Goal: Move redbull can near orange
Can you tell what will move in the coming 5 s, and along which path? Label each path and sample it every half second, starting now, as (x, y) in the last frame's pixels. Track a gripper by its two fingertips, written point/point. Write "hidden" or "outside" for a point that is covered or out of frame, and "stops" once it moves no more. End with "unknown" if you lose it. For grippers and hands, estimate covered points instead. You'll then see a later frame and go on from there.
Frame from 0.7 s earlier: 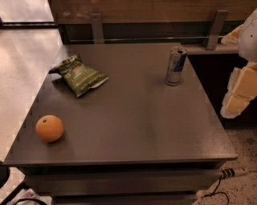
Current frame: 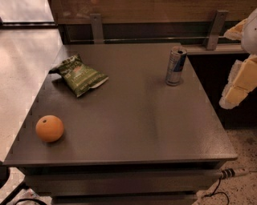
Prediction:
white gripper with yellow fingers: (224, 105)/(225, 35) (224, 93)/(237, 33) (215, 86)/(233, 36) (201, 82)/(222, 42) (189, 80)/(212, 44) (179, 79)/(201, 45) (170, 80)/(192, 47) (166, 72)/(181, 52) (165, 67)/(175, 54) (164, 66)/(173, 55) (162, 65)/(170, 53)

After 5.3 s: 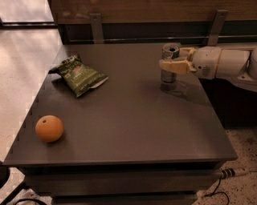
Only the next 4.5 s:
blue and silver Red Bull can: (170, 63) (158, 71) (141, 86) (122, 98) (106, 107) (93, 113) (86, 117) (81, 120) (81, 119) (80, 117)
white gripper with yellow fingers: (160, 64)/(169, 52) (148, 71)/(157, 59) (130, 87)/(139, 73) (110, 101)/(119, 84) (92, 111)/(101, 93) (79, 117)/(88, 99) (72, 121)/(80, 102) (67, 123)/(75, 105) (66, 122)/(75, 104) (65, 121)/(74, 102)

